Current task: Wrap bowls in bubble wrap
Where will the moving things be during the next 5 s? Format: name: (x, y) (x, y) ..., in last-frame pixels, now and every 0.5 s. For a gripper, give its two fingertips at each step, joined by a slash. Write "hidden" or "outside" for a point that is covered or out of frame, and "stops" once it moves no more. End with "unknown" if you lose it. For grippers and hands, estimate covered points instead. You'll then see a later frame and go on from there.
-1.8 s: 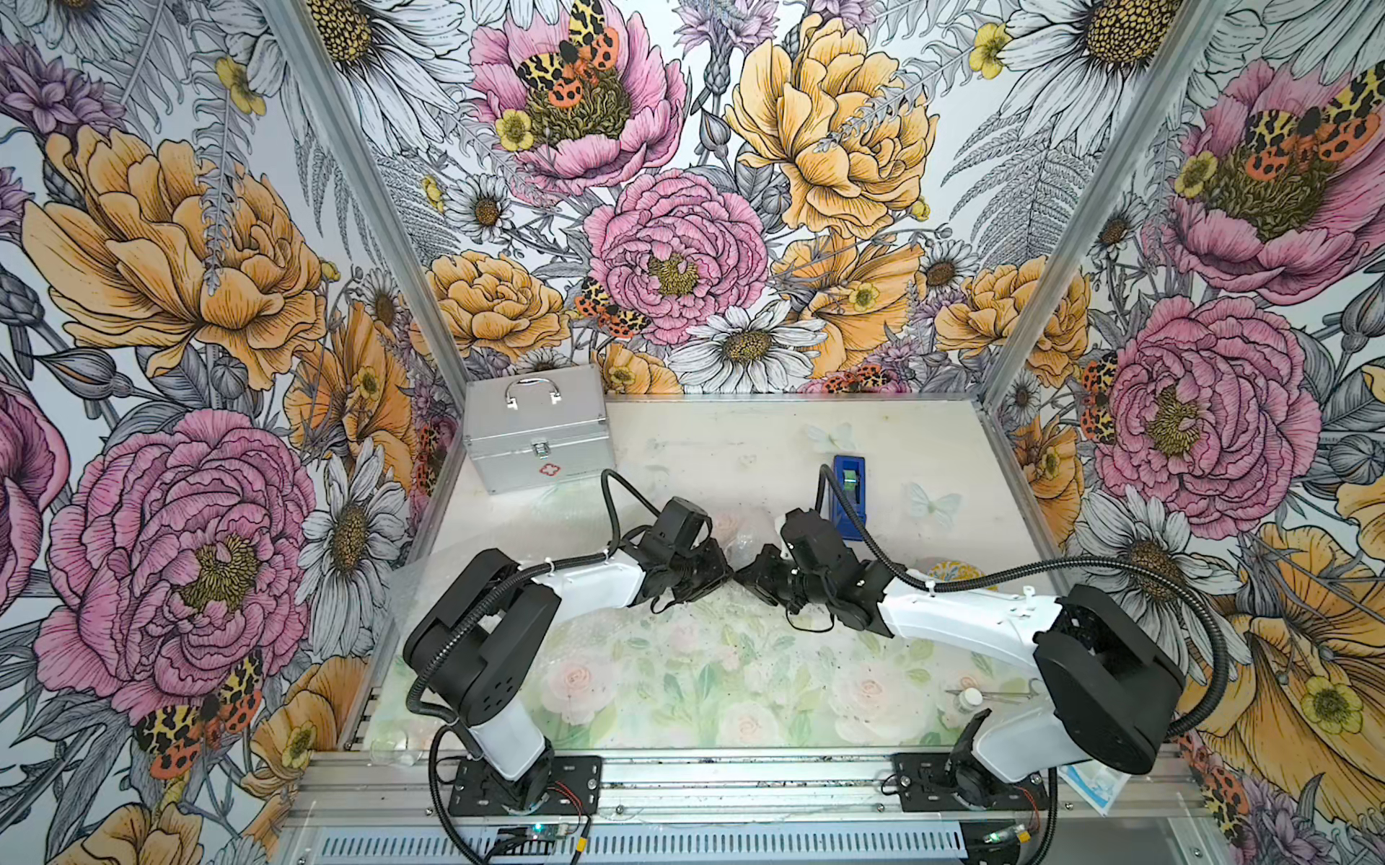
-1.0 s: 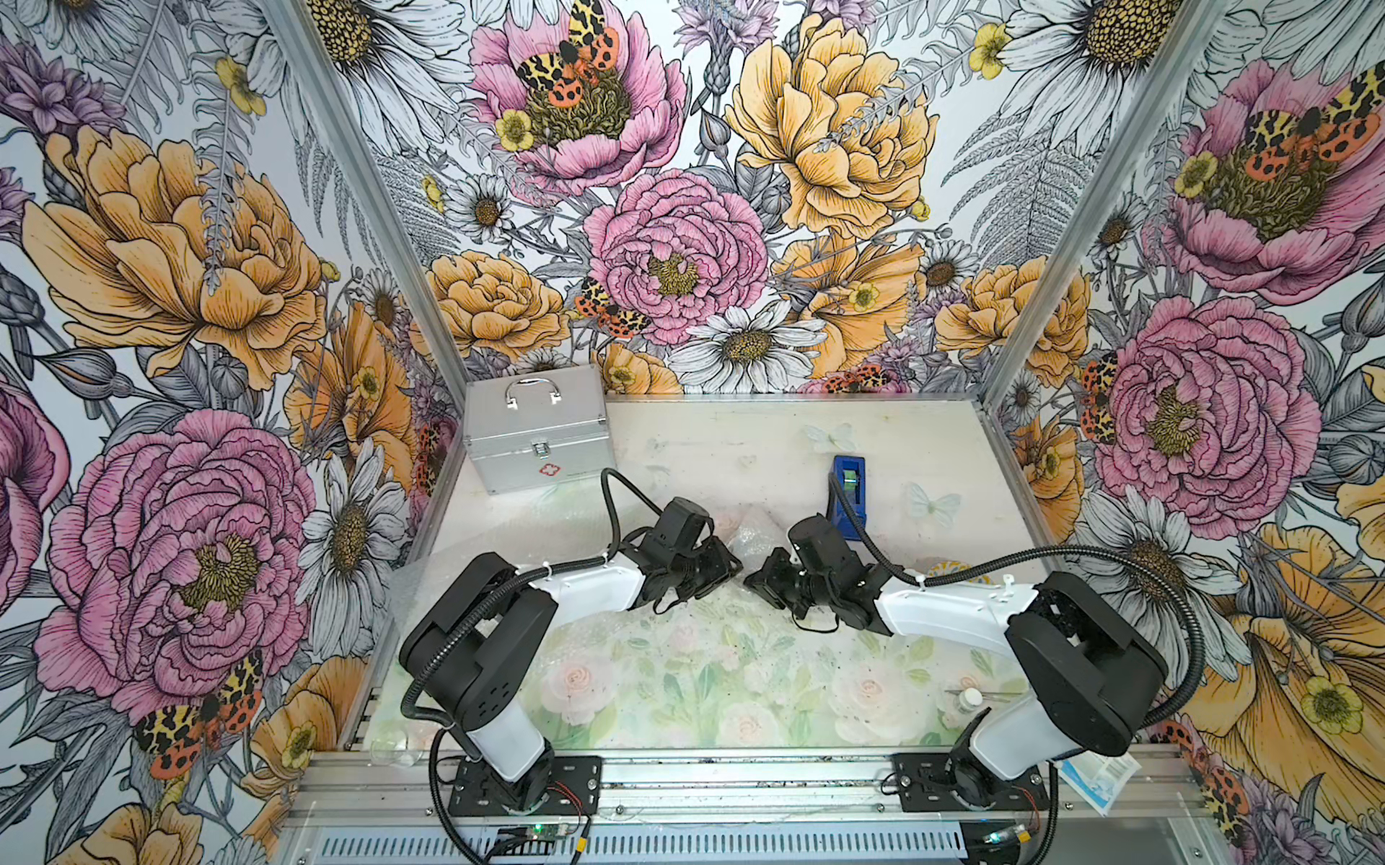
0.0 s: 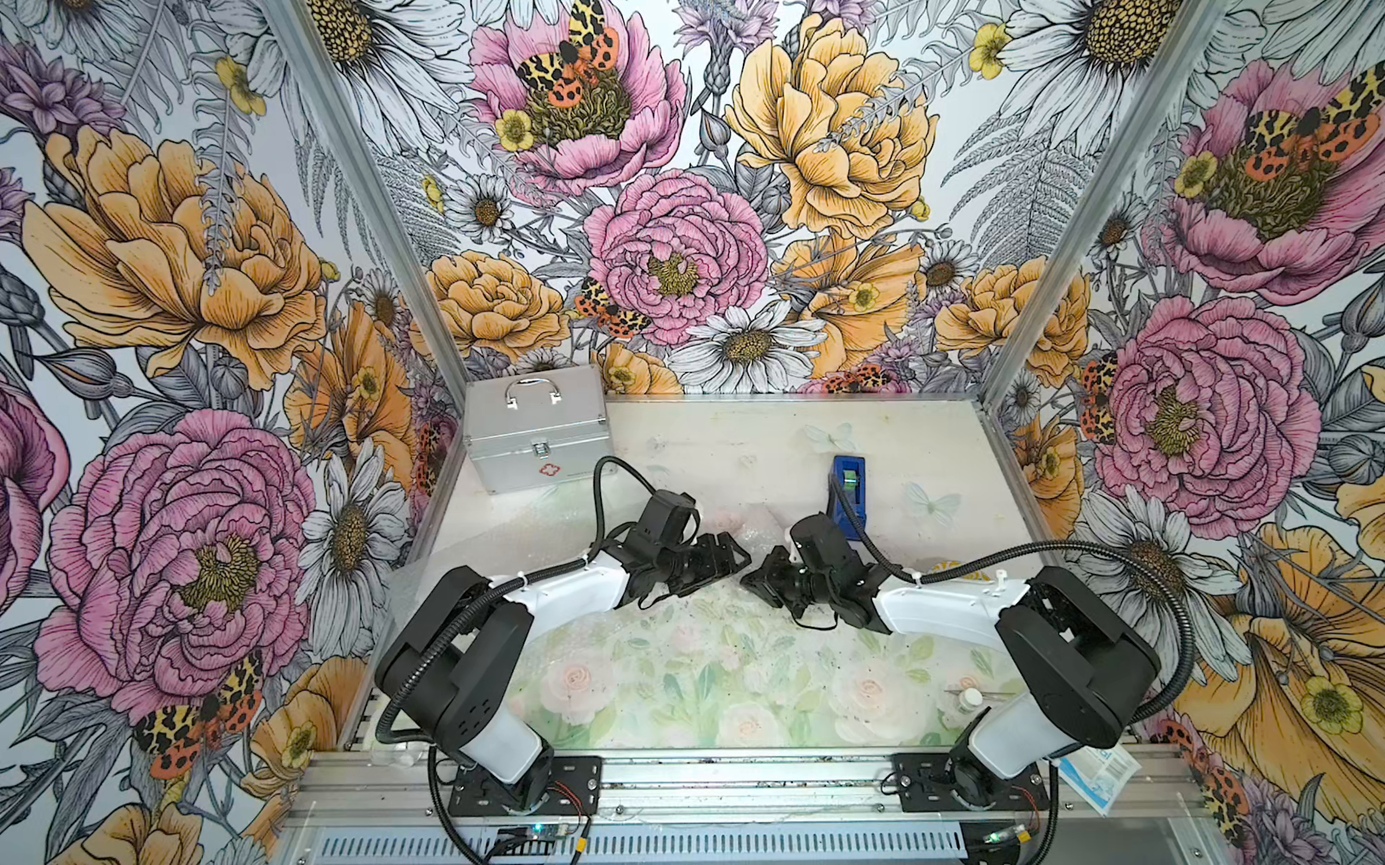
bubble-wrapped bowl bundle: (751, 545) (751, 545) (751, 545) (751, 545) (748, 547) (747, 547) (747, 547) (747, 547) (745, 547) (742, 537) (742, 495)
robot's left gripper: (715, 575)/(749, 560) (720, 579)/(748, 565) (732, 572)/(745, 564) (734, 572)/(746, 566) (736, 572)/(748, 566) (734, 576)/(747, 570) (729, 569)/(741, 562) (731, 567)/(742, 561) (731, 567)/(741, 561) (732, 566)/(738, 563) (711, 503)/(713, 502)
robot's right gripper: (743, 580)/(743, 581) (745, 579)/(745, 580) (745, 579)/(747, 581) (739, 571)/(755, 585) (738, 560)/(739, 560) (747, 570)/(748, 570) (748, 571)/(748, 571) (748, 580)/(748, 581) (746, 568)/(746, 568) (744, 575)/(748, 576) (802, 520)/(818, 528)

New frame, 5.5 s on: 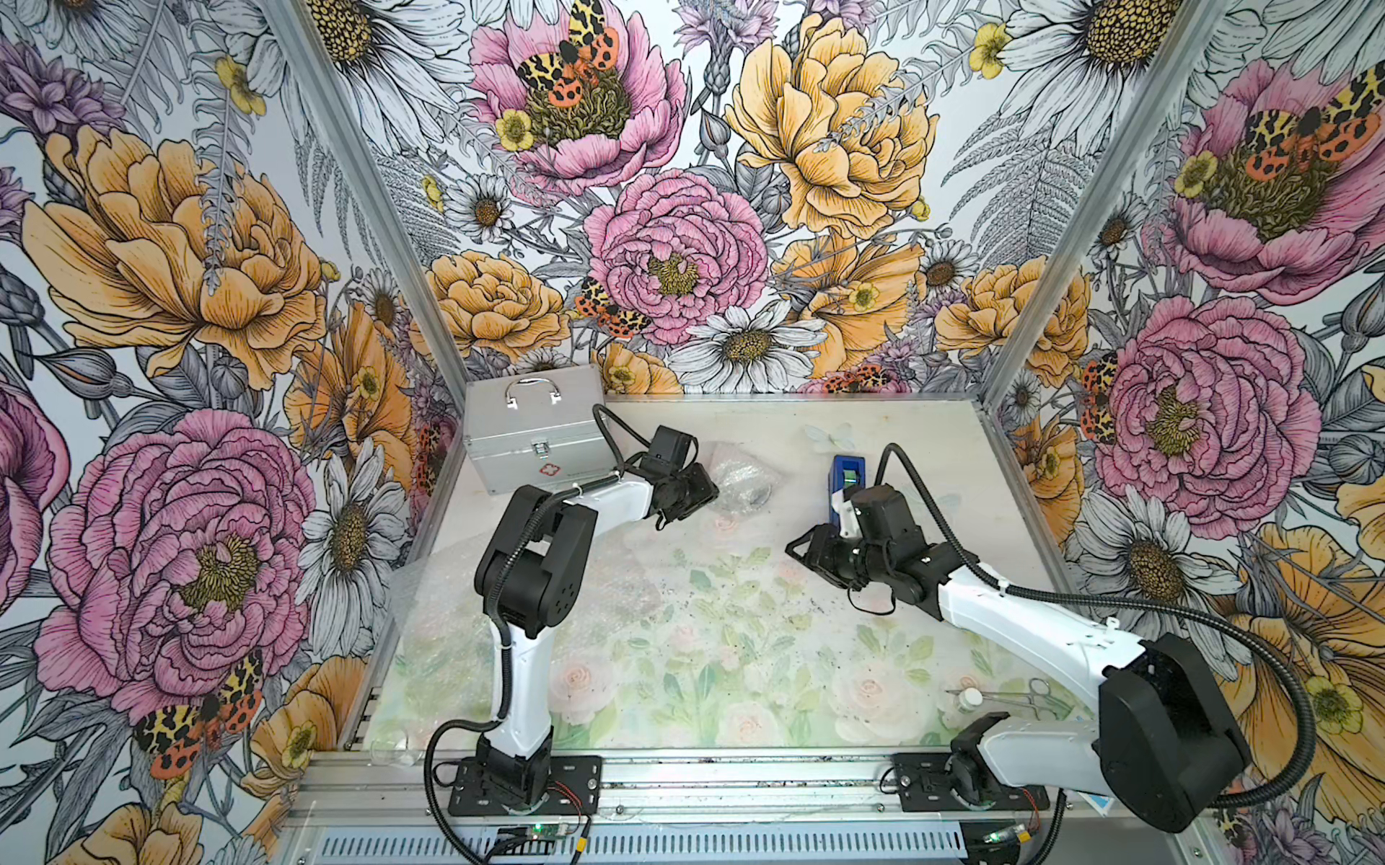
yellow and blue patterned bowl: hidden (963, 593) (963, 593) (963, 593) hidden (963, 593) (963, 593) (962, 592) (939, 581) (885, 558) (768, 572)
clear bubble wrap sheet: (509, 616) (509, 616) (509, 616) (510, 616) (514, 616) (563, 618) (569, 618) (636, 615) (712, 608) (734, 605) (742, 603)
robot's left gripper: (701, 501)/(717, 490) (633, 479)/(665, 460) (545, 575)/(577, 549) (537, 572)/(566, 546) (556, 596)/(592, 567) (597, 591)/(639, 569) (621, 567)/(621, 567) (726, 587)/(726, 587) (788, 617)/(815, 626) (626, 541)/(659, 528) (611, 550)/(647, 528)
robot's right gripper: (786, 550)/(802, 560) (706, 556)/(724, 561) (626, 585)/(651, 585) (652, 604)/(652, 604) (693, 607)/(713, 605) (738, 583)/(758, 584) (931, 585)/(959, 609) (980, 601)/(1005, 630) (978, 609)/(984, 617) (963, 590)/(964, 592) (775, 578)/(777, 578)

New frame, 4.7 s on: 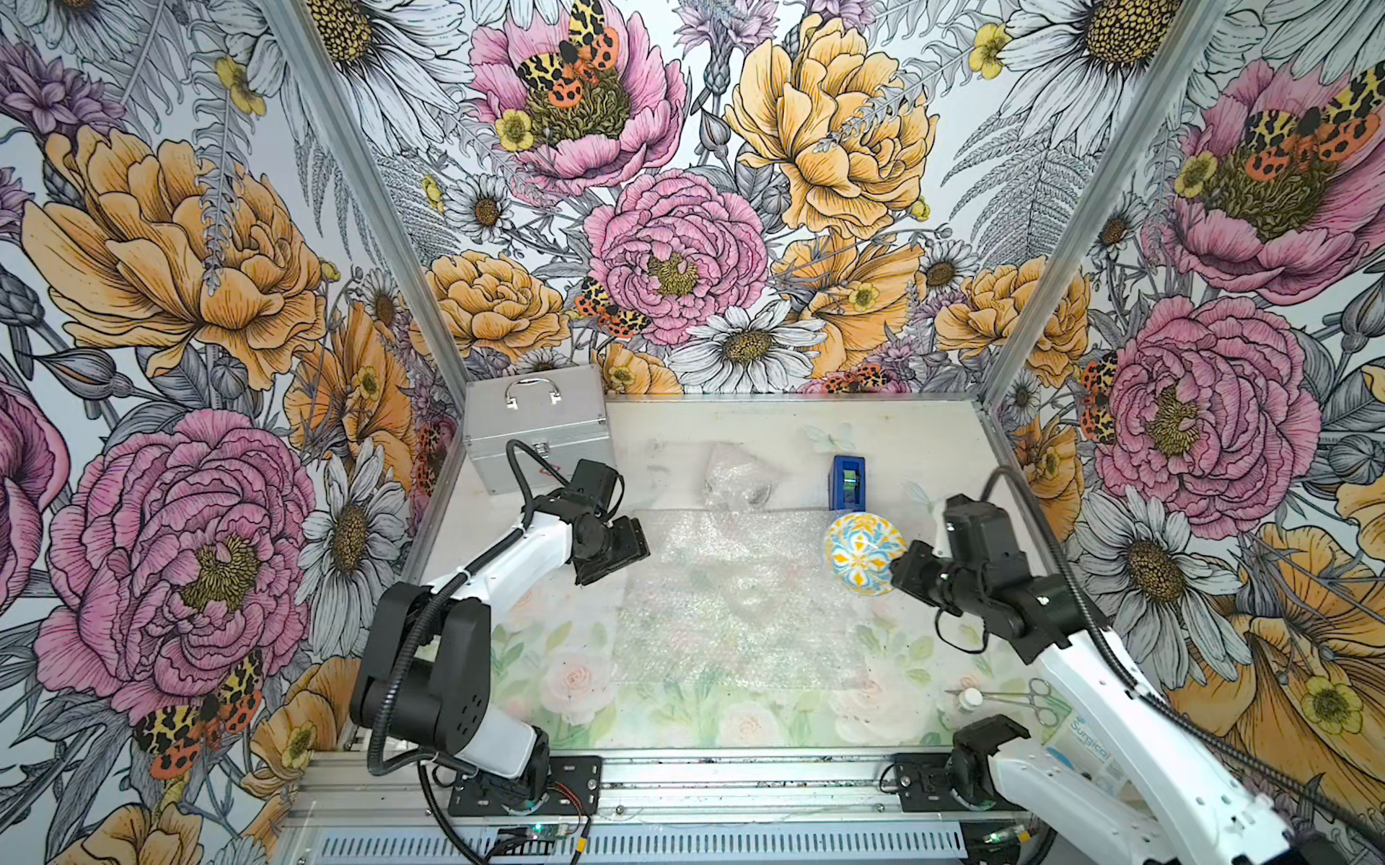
yellow and blue patterned bowl: (863, 549) (734, 579) (731, 582) (736, 589) stops
robot's left gripper: (609, 569)/(646, 552) (616, 542)/(648, 520) (638, 540)/(650, 532) (675, 530)/(676, 530) (744, 561)/(745, 561) (745, 567)/(766, 573) (653, 540)/(692, 525) (682, 582)/(722, 570) (695, 593)/(728, 587) (689, 588)/(730, 581) (697, 603)/(725, 596)
robot's right gripper: (893, 566)/(895, 567) (766, 581)/(768, 581) (759, 586)/(760, 587) (759, 587)/(783, 591) (735, 523)/(768, 537) (761, 550)/(769, 554) (771, 579)/(773, 579) (756, 581)/(772, 584) (761, 586)/(797, 592) (767, 600)/(802, 603) (771, 593)/(808, 597)

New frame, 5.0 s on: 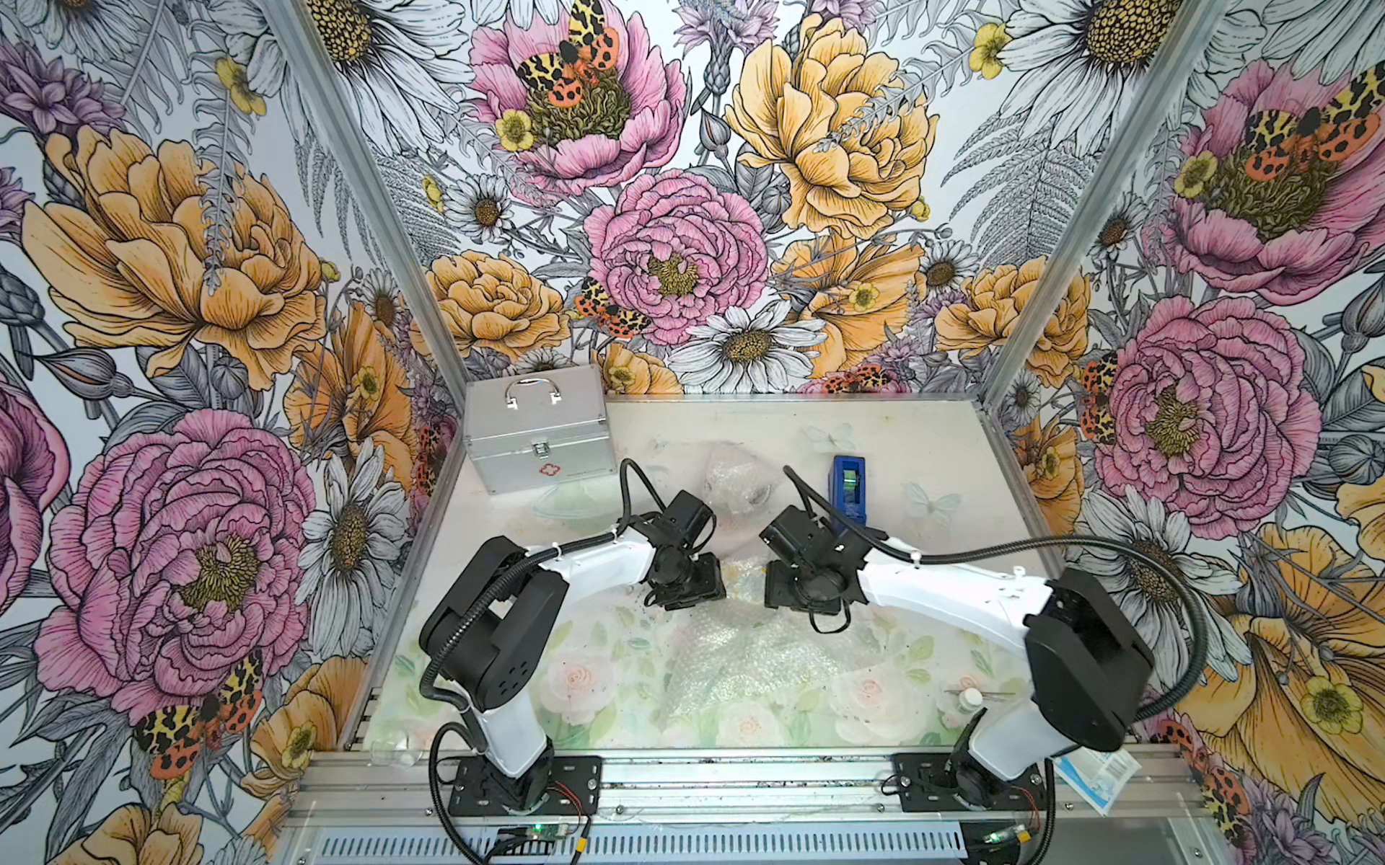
robot's left gripper: (697, 603)/(725, 596) (704, 602)/(728, 596) (708, 599)/(730, 596) (721, 597)/(742, 596) (689, 598)/(726, 590) (699, 599)/(733, 590) (698, 597)/(730, 588) (709, 594)/(733, 587) (730, 597)/(732, 597) (742, 603)/(745, 604) (741, 597)/(744, 599)
robot's right gripper: (771, 593)/(808, 597) (855, 636)/(887, 646) (855, 642)/(856, 642) (764, 561)/(765, 561) (733, 568)/(734, 568) (729, 567)/(732, 568) (746, 586)/(747, 586) (749, 605)/(750, 605) (787, 542)/(809, 552) (837, 514)/(867, 535) (839, 516)/(842, 518)

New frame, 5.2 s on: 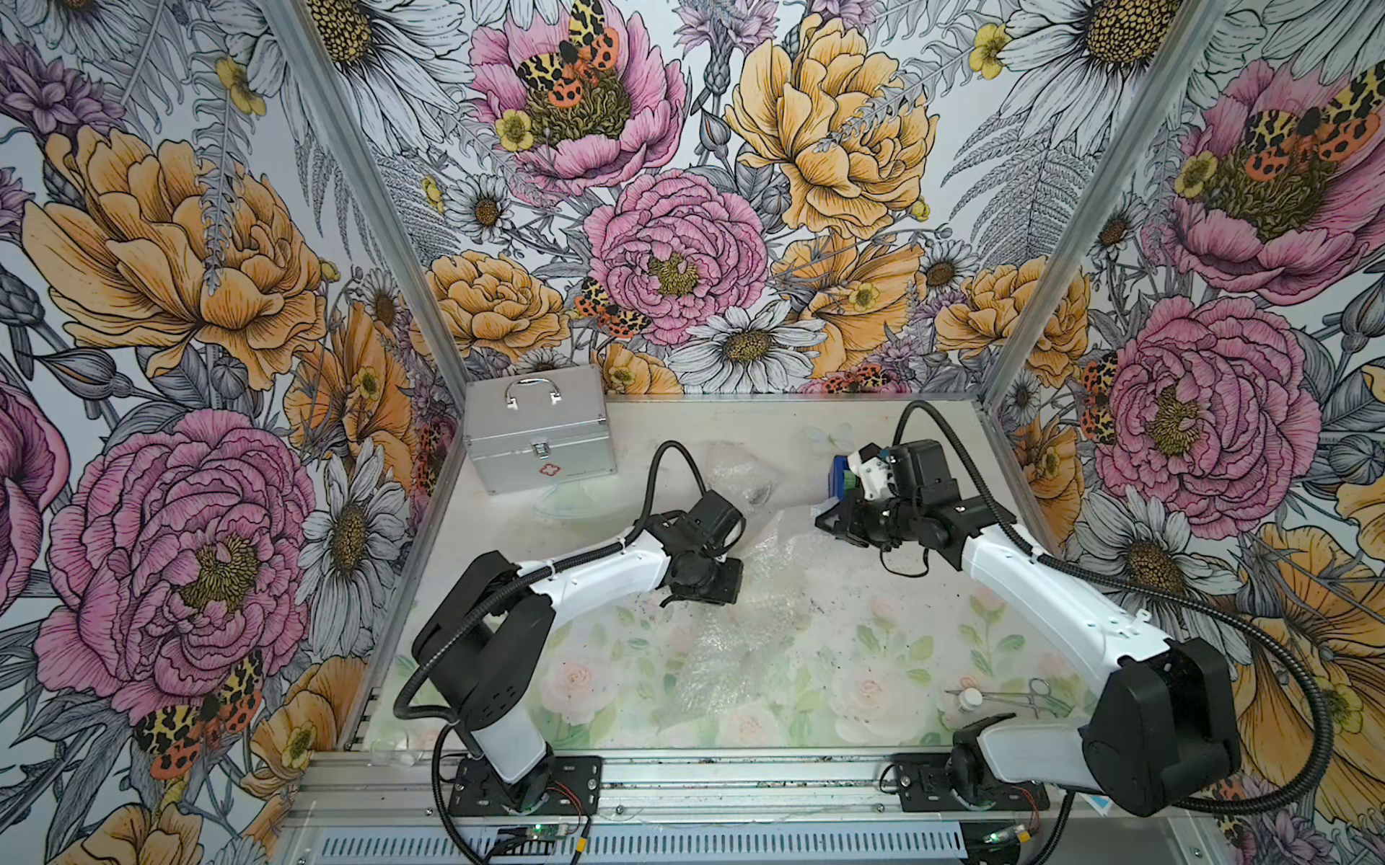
robot's left gripper: (728, 593)/(730, 593) (727, 592)/(730, 591) (709, 590)/(735, 578) (724, 602)/(750, 592) (724, 598)/(750, 587) (717, 568)/(754, 550) (723, 589)/(756, 579) (735, 594)/(738, 593) (731, 603)/(735, 601) (714, 588)/(739, 570) (704, 581)/(738, 559)
robot's right gripper: (816, 523)/(817, 523) (747, 603)/(748, 603) (748, 612)/(749, 612) (751, 603)/(766, 600) (774, 593)/(816, 593) (765, 605)/(810, 603) (765, 601)/(808, 600) (773, 590)/(817, 593) (754, 598)/(799, 605) (771, 604)/(802, 606) (770, 607)/(800, 609)

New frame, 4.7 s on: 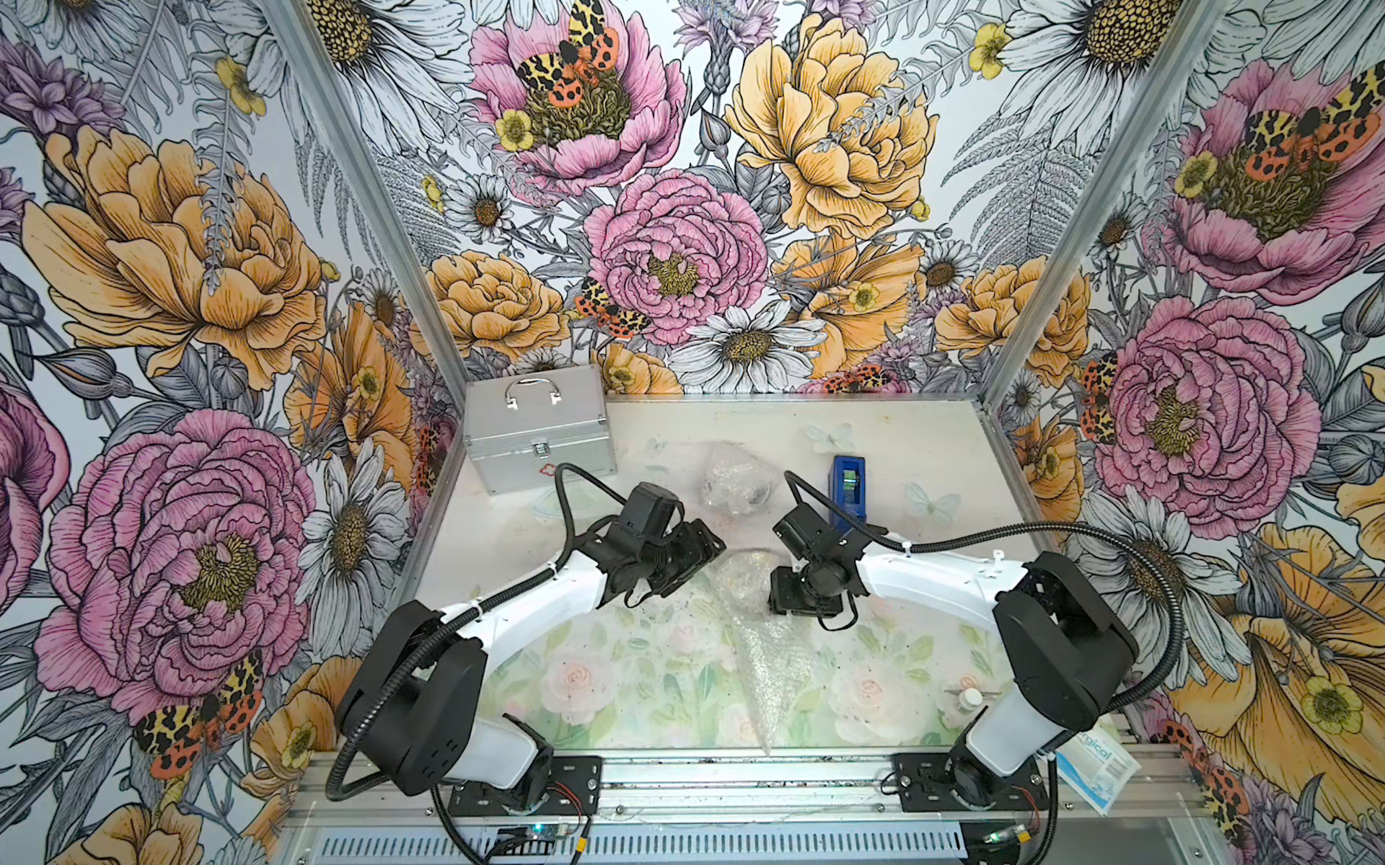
clear bubble wrap sheet: (757, 618) (758, 618) (761, 619) (767, 620) (770, 619) (773, 617) (776, 615) (779, 605) (775, 588) (766, 586) (764, 586)
robot's left gripper: (693, 572)/(724, 547) (719, 594)/(752, 576) (739, 590)/(751, 583) (714, 605)/(744, 584) (729, 603)/(760, 584) (745, 599)/(760, 590) (744, 598)/(756, 590) (740, 595)/(751, 587) (743, 591)/(754, 587) (741, 604)/(763, 599) (728, 600)/(763, 592)
robot's right gripper: (770, 607)/(800, 609) (771, 608)/(800, 609) (772, 604)/(805, 606) (766, 603)/(794, 602) (763, 601)/(791, 599) (783, 583)/(824, 582) (803, 706)/(843, 700) (816, 714)/(818, 714) (799, 598)/(800, 598) (759, 584)/(760, 584) (751, 593)/(752, 593)

